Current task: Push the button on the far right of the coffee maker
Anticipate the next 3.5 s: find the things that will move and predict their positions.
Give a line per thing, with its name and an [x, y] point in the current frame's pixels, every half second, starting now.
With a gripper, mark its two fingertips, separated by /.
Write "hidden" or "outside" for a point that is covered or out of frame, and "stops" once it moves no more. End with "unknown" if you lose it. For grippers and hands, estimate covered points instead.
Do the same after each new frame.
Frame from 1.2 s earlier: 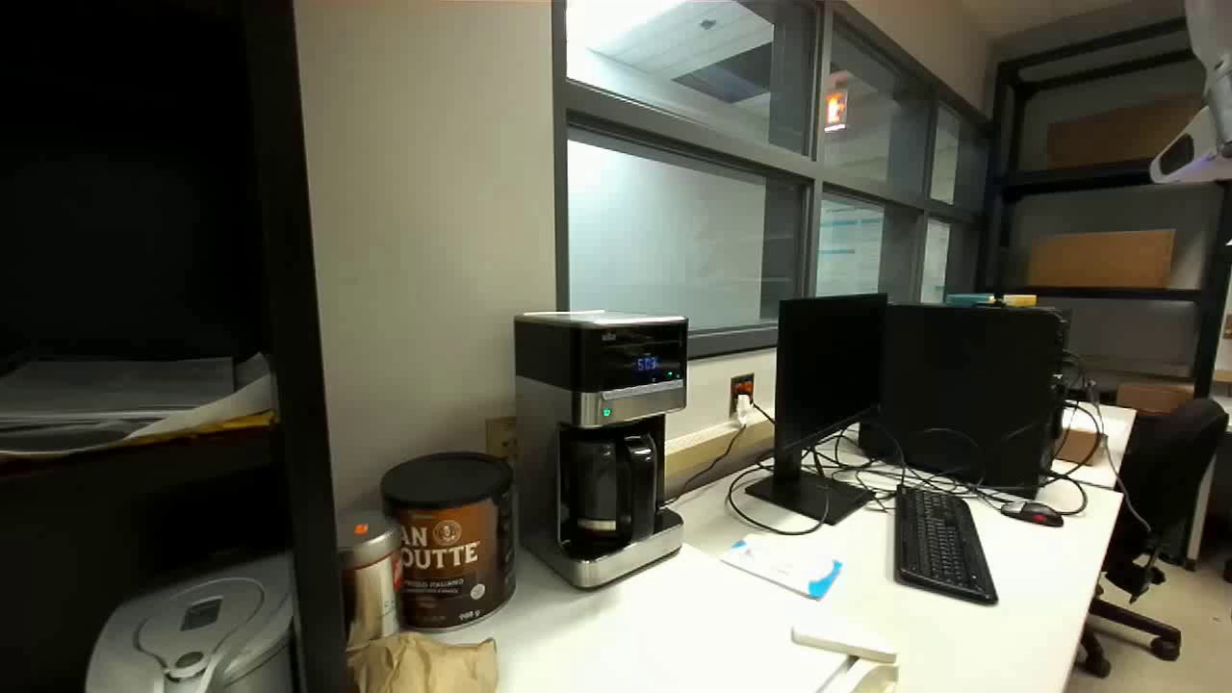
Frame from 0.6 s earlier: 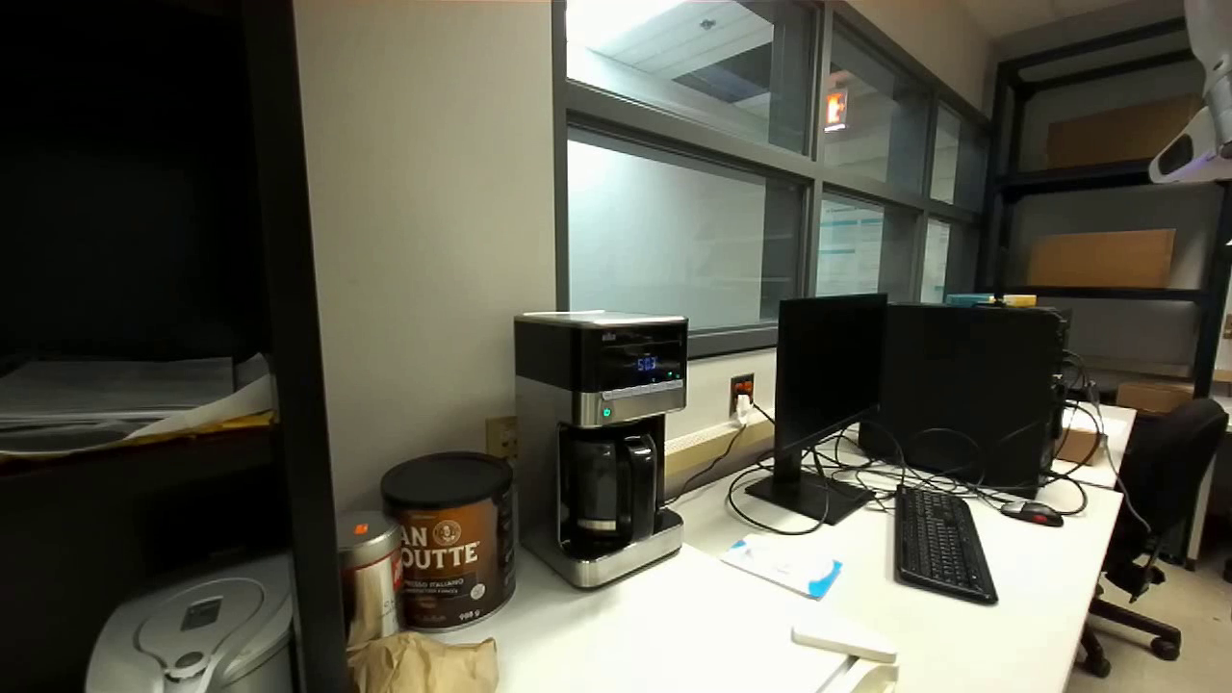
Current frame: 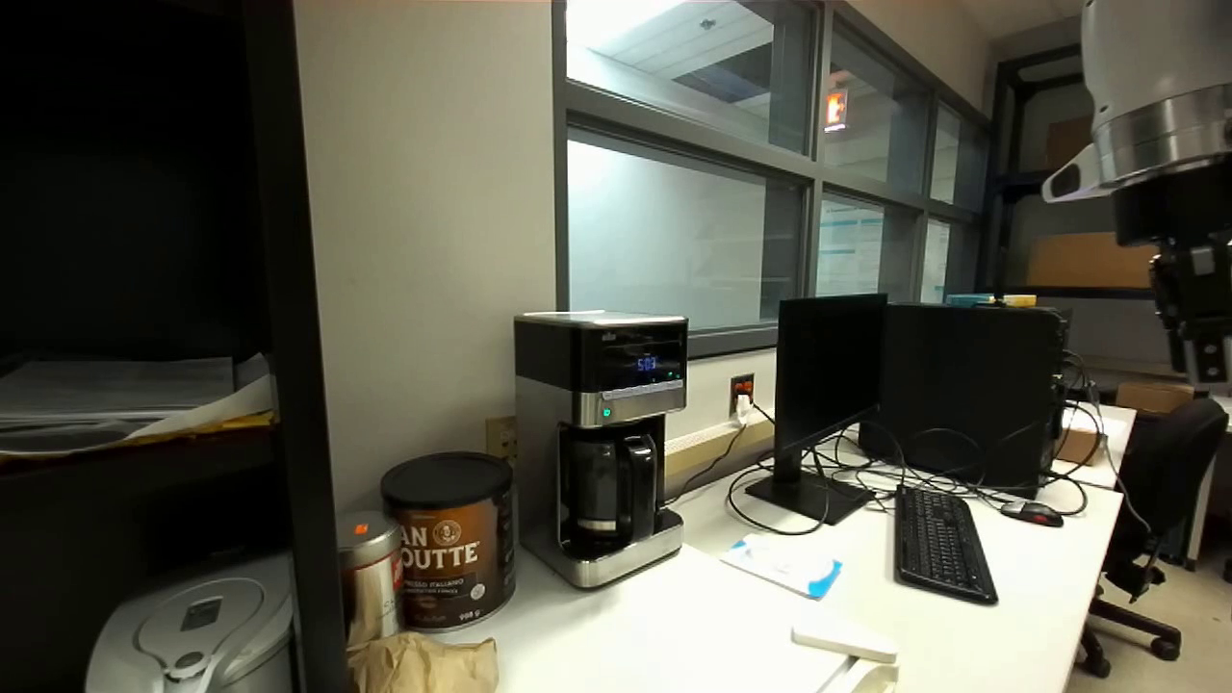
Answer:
gripper: [1197, 371]/[1214, 387] [971, 397]/[975, 415] [842, 389]/[842, 389] [769, 378]/[769, 379] [718, 387]/[718, 387] [686, 392]/[686, 393] [676, 391]/[676, 391] [676, 394]/[675, 394]

